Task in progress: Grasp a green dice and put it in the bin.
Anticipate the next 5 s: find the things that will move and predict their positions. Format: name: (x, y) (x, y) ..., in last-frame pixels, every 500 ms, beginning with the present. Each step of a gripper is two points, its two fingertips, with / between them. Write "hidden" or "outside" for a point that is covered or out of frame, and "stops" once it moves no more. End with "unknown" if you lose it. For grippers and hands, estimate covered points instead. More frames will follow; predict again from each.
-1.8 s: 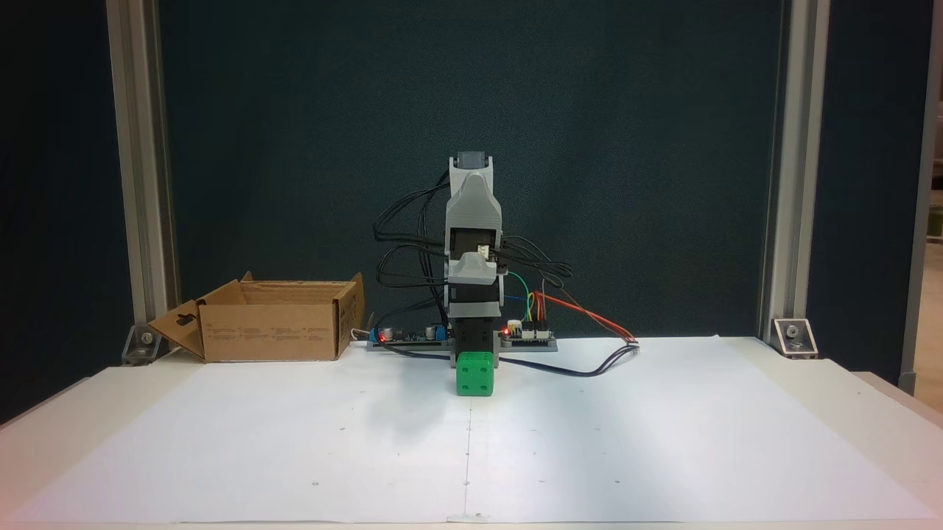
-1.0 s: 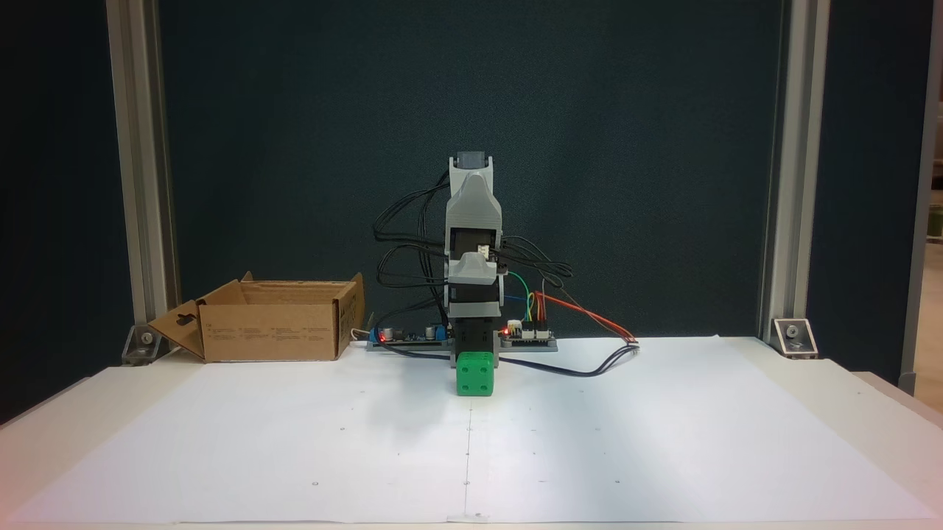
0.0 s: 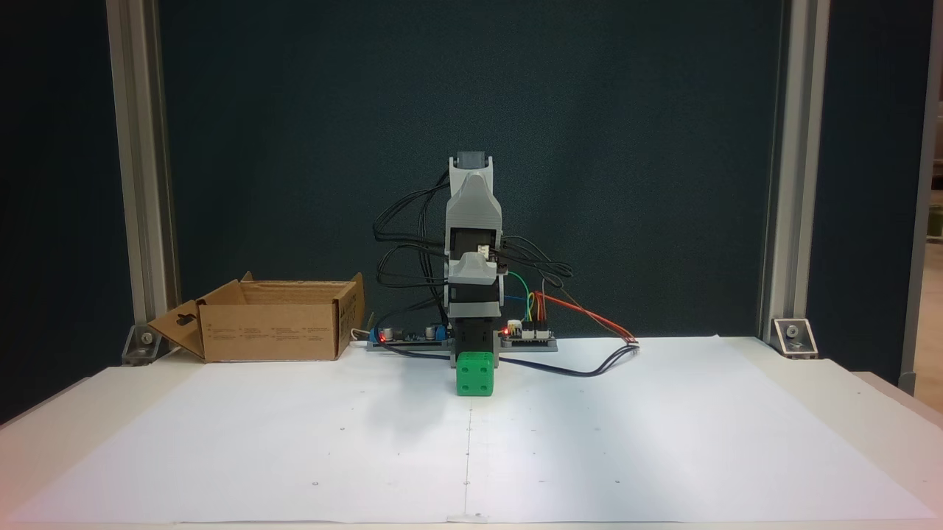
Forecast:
grey robot gripper: (474, 178)/(474, 258) (474, 178)/(474, 258) (474, 178)/(474, 258) (474, 178)/(474, 258) (474, 178)/(474, 258) (474, 178)/(474, 258) (494, 176)/(484, 256) (498, 143)/(486, 233) (480, 190)/(481, 272) (461, 264)/(472, 290) (461, 300)/(470, 305)

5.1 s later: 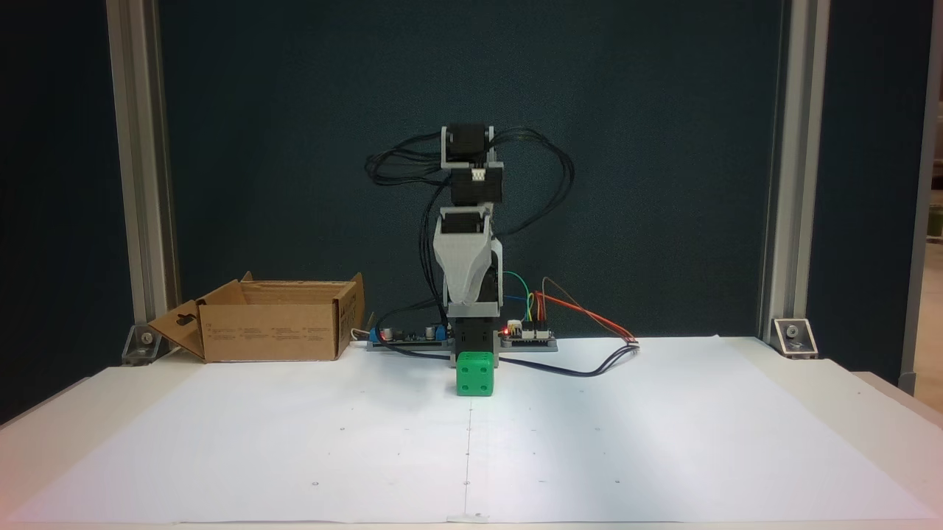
green dice: (474, 374) (474, 374) (474, 374) (474, 374) (474, 374) (475, 374) (475, 373) (476, 372) (412, 322) (339, 265) (298, 255)
grey robot gripper: (461, 306)/(470, 309) (463, 326)/(471, 326) (465, 346)/(471, 343) (469, 362)/(473, 357) (476, 372)/(476, 365) (473, 385)/(474, 375) (471, 389)/(474, 377) (469, 393)/(473, 380) (397, 337)/(416, 333) (313, 272)/(349, 278) (271, 260)/(314, 268)

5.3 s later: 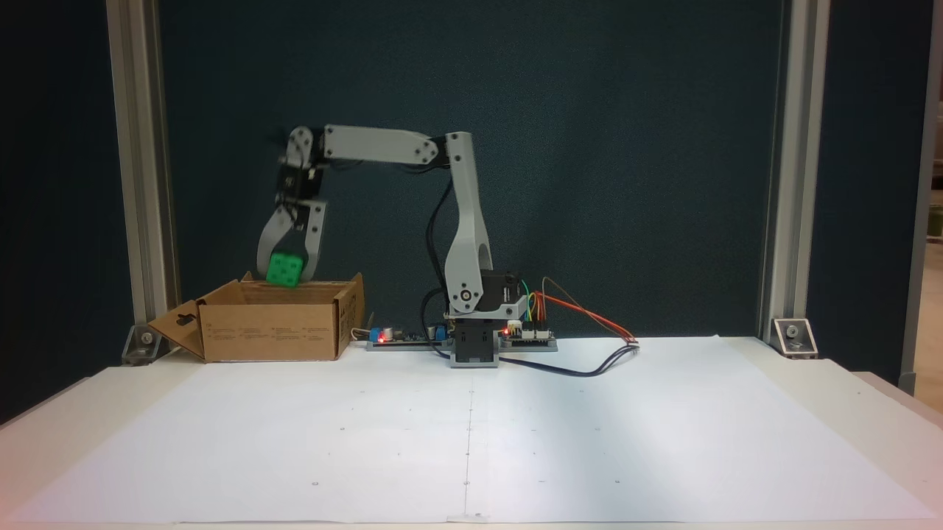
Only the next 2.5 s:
grey robot gripper: (262, 274)/(305, 280) (231, 283)/(299, 296) (156, 99)/(184, 183) (380, 173)/(392, 263) (451, 231)/(446, 308) (454, 247)/(446, 322)

